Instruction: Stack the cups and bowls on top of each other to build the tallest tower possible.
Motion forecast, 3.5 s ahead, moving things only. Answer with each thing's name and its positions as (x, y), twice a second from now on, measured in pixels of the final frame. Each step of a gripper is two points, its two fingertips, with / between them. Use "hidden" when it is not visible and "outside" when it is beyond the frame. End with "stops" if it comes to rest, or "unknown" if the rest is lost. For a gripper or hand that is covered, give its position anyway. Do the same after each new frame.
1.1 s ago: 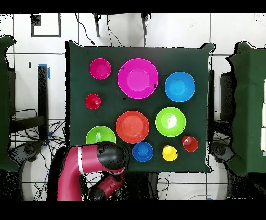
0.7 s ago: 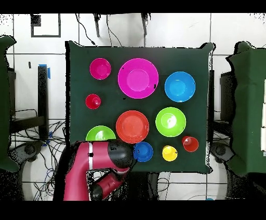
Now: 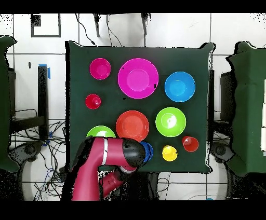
robot gripper: (131, 152)/(140, 152) (136, 152)/(145, 152) (140, 153)/(149, 153) (141, 153)/(150, 153) (142, 154)/(151, 154) (142, 154)/(151, 154) (142, 154)/(152, 154) (145, 154)/(154, 154)

